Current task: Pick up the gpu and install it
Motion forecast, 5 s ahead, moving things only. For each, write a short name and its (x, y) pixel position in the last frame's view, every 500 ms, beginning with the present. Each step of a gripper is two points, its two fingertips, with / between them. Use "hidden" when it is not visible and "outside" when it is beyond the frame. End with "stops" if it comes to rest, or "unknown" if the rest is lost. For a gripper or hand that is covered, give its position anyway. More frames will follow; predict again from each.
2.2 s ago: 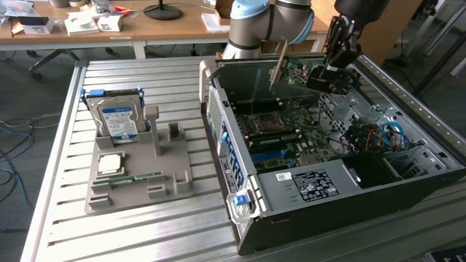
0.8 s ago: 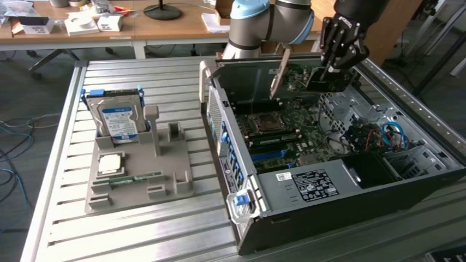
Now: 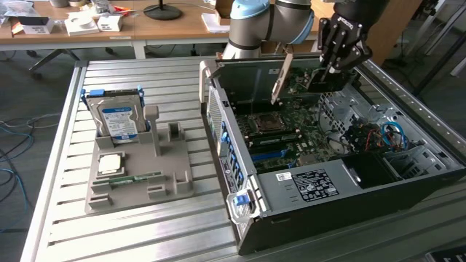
green graphics card with black fan: (311, 80) (310, 81) (310, 81) (309, 82) (307, 83) (304, 83) (301, 85) (299, 86) stops
gripper: (322, 73)/(327, 78) (322, 73)/(327, 78) (323, 73)/(328, 78) (322, 74)/(326, 79) (319, 75)/(323, 80) (316, 76)/(320, 81) (313, 77)/(317, 82) (310, 79)/(314, 84) stops

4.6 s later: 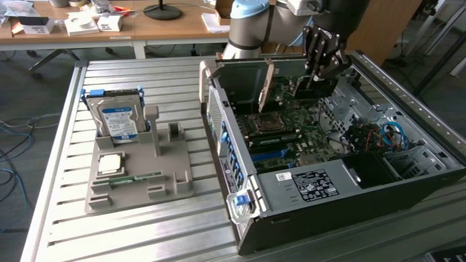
green graphics card with black fan: (298, 88) (299, 89) (299, 90) (299, 91) (299, 92) (298, 94) (298, 96) (299, 98) (299, 100) (300, 102) (299, 104)
gripper: (309, 81)/(312, 86) (309, 81)/(313, 86) (310, 83)/(314, 88) (310, 84)/(314, 89) (310, 85)/(314, 90) (309, 86)/(313, 91) (308, 89)/(312, 94) (308, 91)/(311, 96) (309, 93)/(313, 98) (311, 95)/(314, 101) (310, 98)/(314, 104)

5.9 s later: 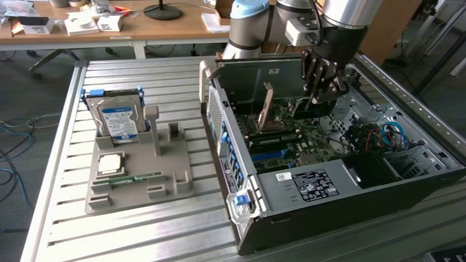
green graphics card with black fan: (296, 108) (296, 110) (295, 112) (294, 115) (293, 116) (294, 118) (294, 119) (292, 121) (291, 123) stops
gripper: (308, 102)/(311, 107) (307, 103)/(311, 108) (306, 105)/(310, 111) (305, 108)/(309, 113) (304, 110)/(308, 116) (305, 112)/(308, 117) (305, 113)/(308, 118) (304, 115)/(307, 120) (302, 117)/(306, 123) stops

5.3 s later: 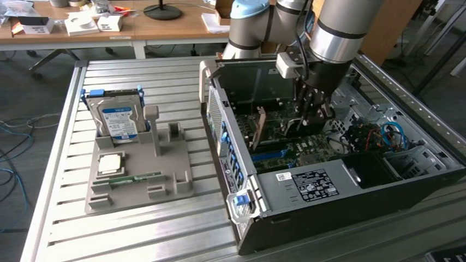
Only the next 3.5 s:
green graphics card with black fan: (288, 127) (287, 128) (285, 129) (283, 131) (282, 132) (282, 133) stops
gripper: (300, 122)/(303, 127) (300, 122)/(303, 128) (296, 124)/(299, 129) (295, 126)/(298, 132) (294, 127)/(297, 132) (293, 128)/(296, 134) (292, 129)/(295, 135) (290, 130)/(292, 136)

